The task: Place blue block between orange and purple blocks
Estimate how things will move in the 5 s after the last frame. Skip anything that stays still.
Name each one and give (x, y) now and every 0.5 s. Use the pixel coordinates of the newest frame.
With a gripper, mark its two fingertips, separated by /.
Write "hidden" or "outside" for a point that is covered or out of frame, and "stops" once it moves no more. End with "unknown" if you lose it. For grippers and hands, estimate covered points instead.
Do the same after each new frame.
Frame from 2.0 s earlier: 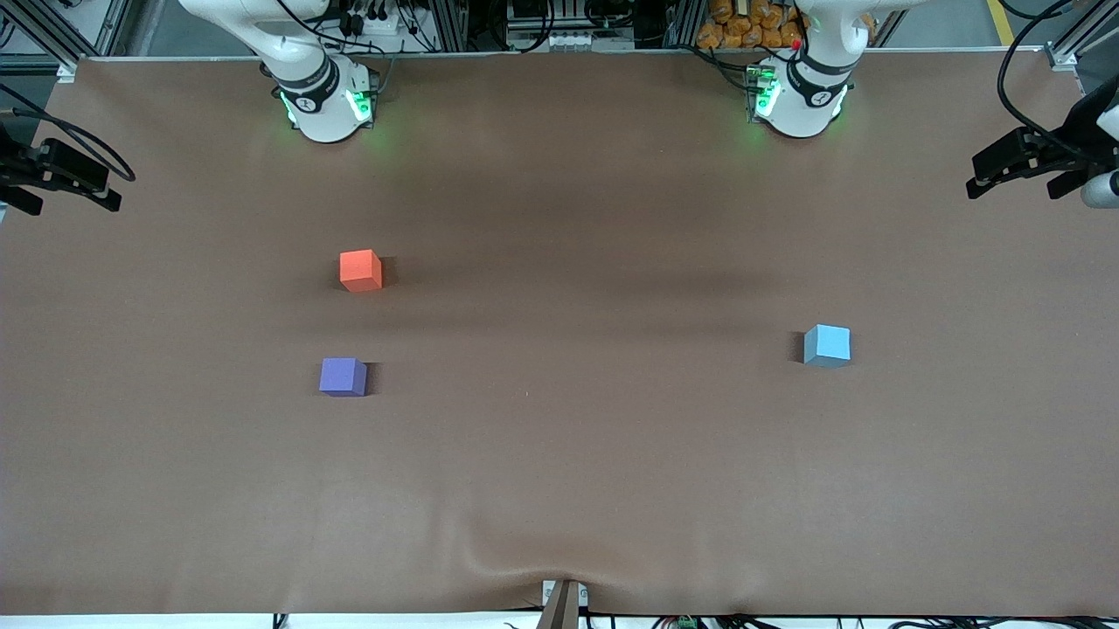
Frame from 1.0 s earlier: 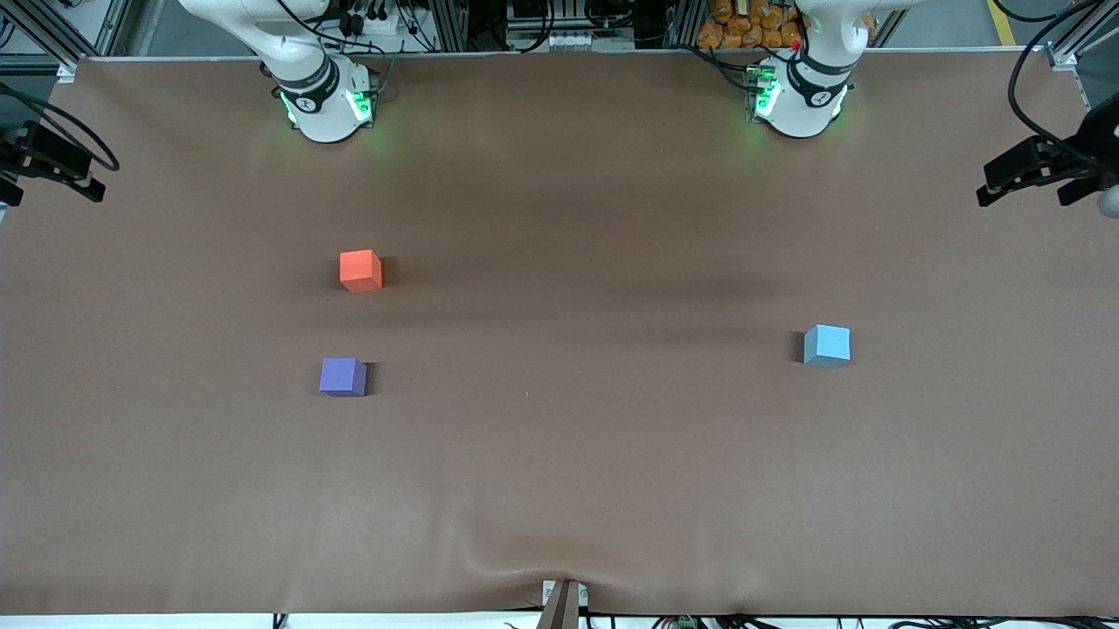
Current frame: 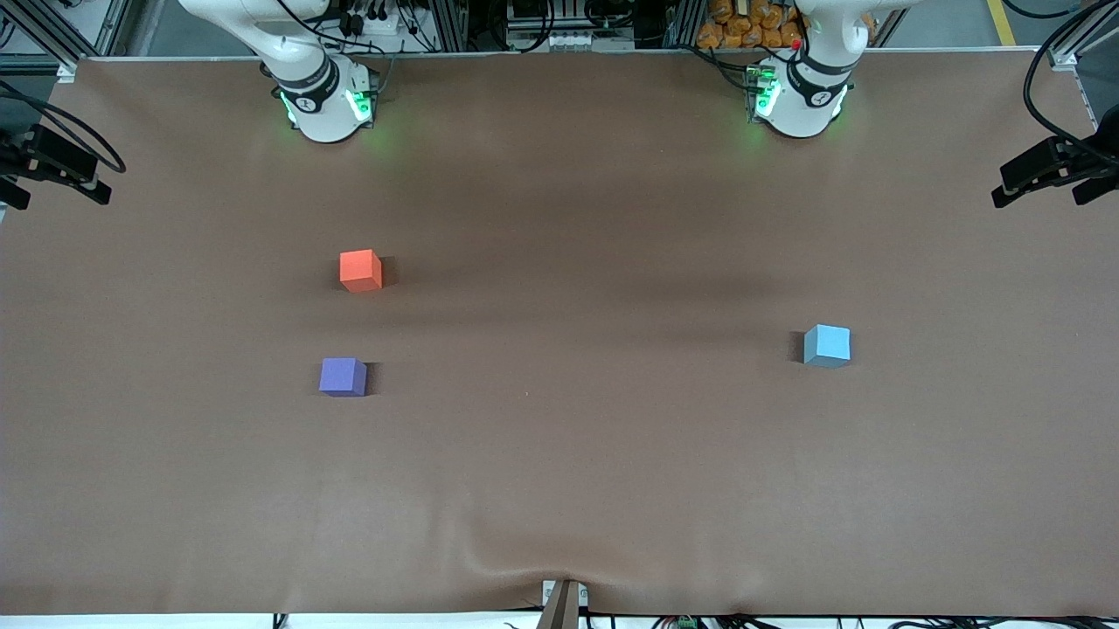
light blue block: (827, 346) (827, 346) (827, 346) (827, 346) (827, 346) (827, 346) (827, 346) (824, 350) (752, 351) hidden hidden
robot's left gripper: (998, 202)/(1073, 198) (989, 205)/(1062, 201) (918, 257)/(979, 254) (838, 307)/(890, 308) (824, 322)/(873, 327) (813, 332)/(861, 339) (806, 340)/(852, 348) (812, 346)/(839, 350) (759, 351)/(787, 358) (579, 310)/(607, 316) (509, 285)/(535, 289)
robot's right gripper: (32, 203)/(107, 198) (51, 216)/(126, 209) (90, 218)/(165, 205) (100, 224)/(174, 211) (41, 241)/(116, 236) (30, 241)/(98, 242) (26, 248)/(96, 252) (44, 260)/(112, 263) (77, 266)/(146, 264) (119, 274)/(182, 268) (237, 319)/(295, 305)

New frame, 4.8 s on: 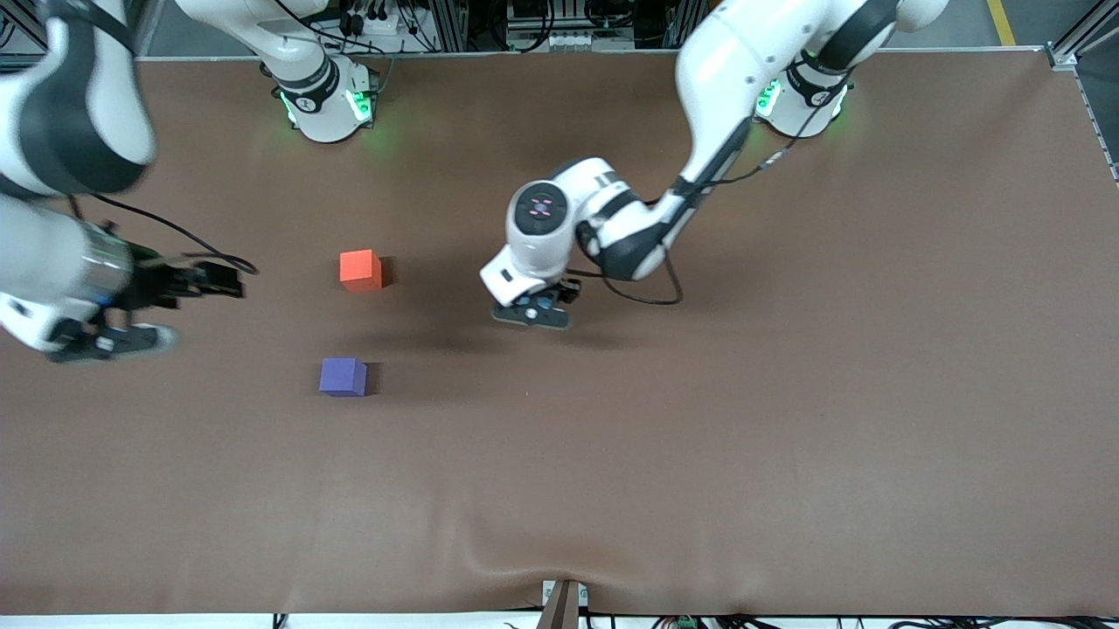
light blue block: hidden hidden (518, 290) (518, 290) (518, 290) (516, 293) (515, 295) (476, 297) (376, 308) (332, 319) (357, 315)
robot's left gripper: (523, 296)/(550, 300) (503, 279)/(536, 282) (544, 272)/(597, 266) (732, 280)/(800, 272) (897, 243)/(974, 232) (947, 228)/(1024, 214) (941, 219)/(1014, 207) (943, 219)/(1012, 213) (937, 221)/(1006, 217) (941, 229)/(1010, 224) (952, 231)/(1020, 226)
robot's right gripper: (178, 301)/(239, 291) (269, 323)/(323, 308) (339, 309)/(388, 296) (456, 275)/(504, 276) (486, 274)/(530, 274) (492, 288)/(535, 289) (503, 289)/(535, 292) (489, 284)/(514, 288) (350, 311)/(377, 312) (315, 326)/(339, 325) (341, 318)/(365, 316)

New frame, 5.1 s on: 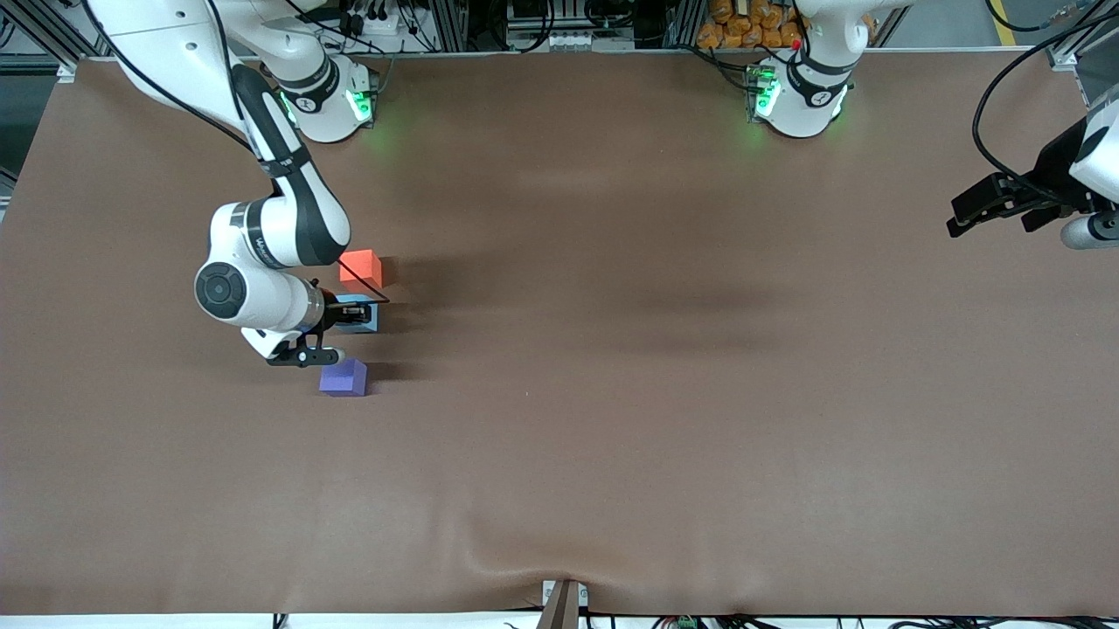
robot's left gripper: (953, 231)/(1022, 225) (956, 234)/(1025, 228) (967, 235)/(1034, 227) (969, 238)/(1037, 230) (972, 239)/(1040, 233) (973, 239)/(1042, 233) (974, 239)/(1043, 233) (979, 239)/(1049, 233) (994, 243)/(1064, 236) (966, 235)/(1038, 233) (955, 219)/(1034, 228)
robot's right gripper: (341, 318)/(365, 317) (338, 319)/(362, 319) (324, 319)/(367, 319) (315, 322)/(359, 321) (302, 324)/(348, 322) (284, 330)/(331, 326) (213, 325)/(264, 322) (120, 268)/(182, 264) (38, 219)/(106, 220) (44, 211)/(111, 213) (43, 211)/(111, 212)

